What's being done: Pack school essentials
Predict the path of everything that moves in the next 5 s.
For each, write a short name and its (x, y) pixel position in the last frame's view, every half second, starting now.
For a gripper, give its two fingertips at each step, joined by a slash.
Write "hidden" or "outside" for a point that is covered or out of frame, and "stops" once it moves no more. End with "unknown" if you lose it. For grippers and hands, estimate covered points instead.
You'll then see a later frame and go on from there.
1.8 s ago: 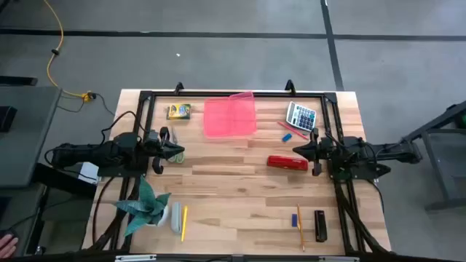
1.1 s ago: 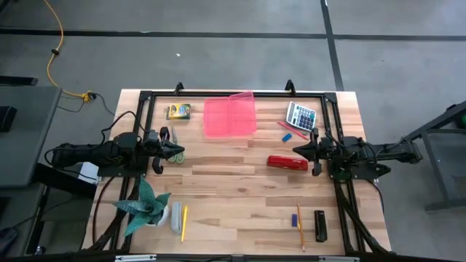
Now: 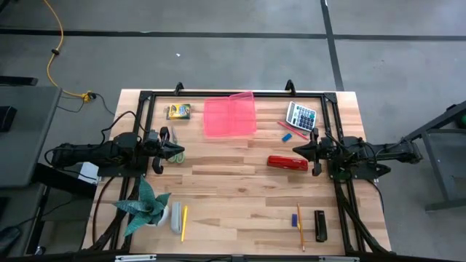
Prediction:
robot's left gripper: (185, 150)/(185, 150) (185, 150)/(185, 150) (185, 150)/(185, 150) (185, 150)/(185, 150) (176, 133)/(176, 133) (183, 127)/(183, 127) (187, 127)/(187, 127) (187, 124)/(187, 124) (187, 123)/(187, 123) (188, 126)/(188, 127) (170, 147)/(177, 151)
robot's right gripper: (292, 150)/(292, 150) (292, 150)/(292, 150) (292, 150)/(292, 150) (292, 150)/(292, 150) (292, 150)/(292, 150) (292, 150)/(292, 150) (292, 150)/(292, 150) (296, 145)/(296, 145) (304, 126)/(304, 126) (293, 126)/(293, 126) (293, 126)/(293, 126)

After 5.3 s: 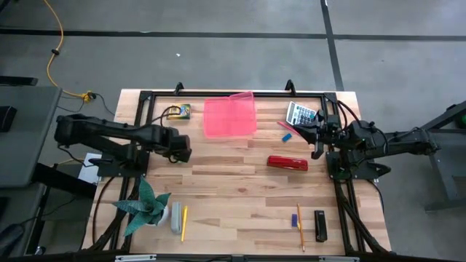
green-handled scissors: (175, 147) hidden hidden (174, 147) hidden hidden hidden hidden (199, 106) (220, 107) (240, 107)
robot's left gripper: (169, 152)/(177, 154) (174, 157)/(181, 159) (172, 155)/(177, 156) (169, 153)/(174, 154) (170, 155)/(174, 155) (168, 158)/(173, 158) (168, 159)/(172, 159) (178, 149)/(180, 149) (202, 121)/(203, 123) (207, 123)/(207, 124) (235, 121)/(235, 121)

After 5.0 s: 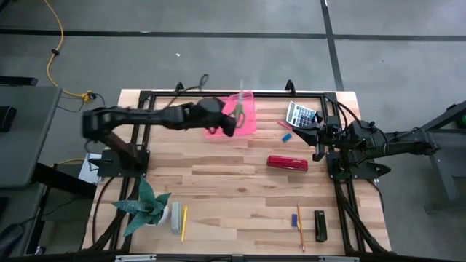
green-handled scissors: (240, 107) (243, 111) (245, 115) stops
robot's left gripper: (235, 121)/(235, 121) (240, 124)/(240, 124) (240, 116)/(240, 116) (218, 140)/(218, 140) (199, 136)/(199, 136) stops
robot's right gripper: (292, 129)/(292, 129) (292, 130)/(292, 130) (292, 130)/(292, 130) (291, 133)/(291, 133) (292, 131)/(292, 131) (292, 131)/(292, 131) (285, 136)/(285, 132) (292, 175)/(296, 169) (297, 206)/(306, 204) (296, 213)/(304, 211) (298, 211)/(302, 210)

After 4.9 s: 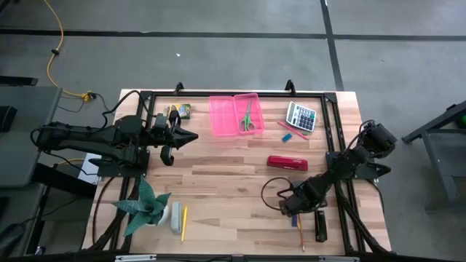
orange pencil: (301, 228) (305, 228) (295, 214) (275, 182) (253, 146) (251, 130) (249, 114) (247, 115) (249, 121) stops
robot's left gripper: (198, 136)/(198, 136) (198, 136)/(198, 136) (198, 136)/(198, 136) (202, 134)/(202, 134) (218, 139)/(218, 139) (215, 139)/(215, 139) (208, 131)/(208, 131) (208, 130)/(208, 130) (208, 130)/(208, 130) (208, 130)/(208, 130) (206, 127)/(206, 127)
robot's right gripper: (297, 212)/(303, 210) (301, 211)/(301, 211) (292, 198)/(292, 198) (257, 146)/(257, 146) (255, 138)/(255, 138) (255, 137)/(255, 137) (248, 91)/(248, 91) (248, 104)/(248, 104) (253, 108)/(254, 109) (253, 109)/(258, 110) (256, 112)/(259, 109)

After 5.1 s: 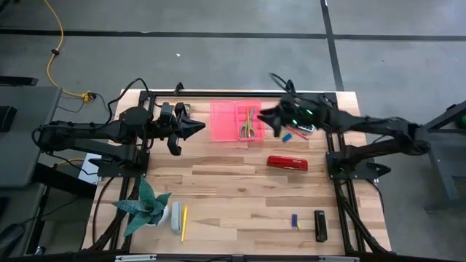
pink pen: (293, 131) (293, 131) (293, 131) (293, 131) (293, 131) (293, 131) (294, 131) (293, 130) (285, 122) (276, 118) (267, 117)
robot's right gripper: (259, 117)/(260, 113) (273, 124)/(273, 118) (272, 127)/(272, 121) (274, 126)/(277, 121) (297, 137)/(302, 135) (295, 136)/(300, 133) (297, 138)/(300, 136) (298, 137)/(298, 137) (291, 132)/(291, 132) (272, 127)/(272, 127) (258, 135)/(258, 135)

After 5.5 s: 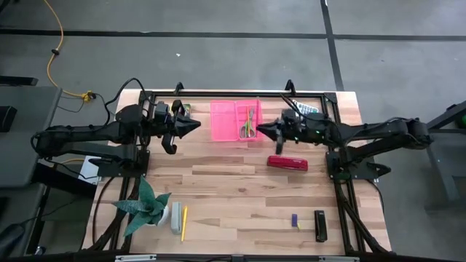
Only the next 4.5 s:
robot's right gripper: (256, 125)/(256, 125) (250, 123)/(250, 123) (249, 127)/(249, 127) (248, 125)/(254, 125) (252, 128)/(253, 122) (263, 134)/(264, 124) (262, 136)/(262, 127) (265, 122)/(268, 120) (283, 131)/(291, 134) (287, 135)/(294, 140)

